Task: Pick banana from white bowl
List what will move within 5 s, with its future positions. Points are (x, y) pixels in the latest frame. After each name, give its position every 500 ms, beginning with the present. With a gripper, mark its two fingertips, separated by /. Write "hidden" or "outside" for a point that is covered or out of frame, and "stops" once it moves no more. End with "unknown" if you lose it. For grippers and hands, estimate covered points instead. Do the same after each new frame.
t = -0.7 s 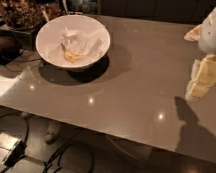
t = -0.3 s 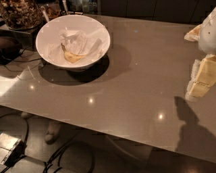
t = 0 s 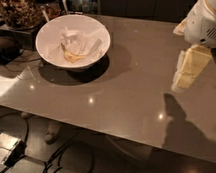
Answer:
robot gripper with yellow fingers: (177, 90)/(174, 32) (153, 75)/(147, 19) (138, 68)/(132, 14) (124, 64)/(120, 14) (103, 57)/(101, 18) (96, 54)/(97, 17) (85, 50)/(92, 19) (76, 51)/(90, 25) (73, 54)/(87, 34) (73, 57)/(85, 43) (73, 60)/(84, 48)

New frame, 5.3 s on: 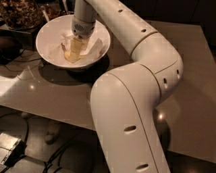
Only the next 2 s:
yellow banana: (78, 58) (78, 58) (79, 57) (80, 54) (81, 51)
robot gripper with yellow fingers: (73, 62)/(84, 50) (76, 63)/(82, 54) (78, 61)/(83, 53) (80, 57)/(84, 51) (82, 53)/(85, 48)

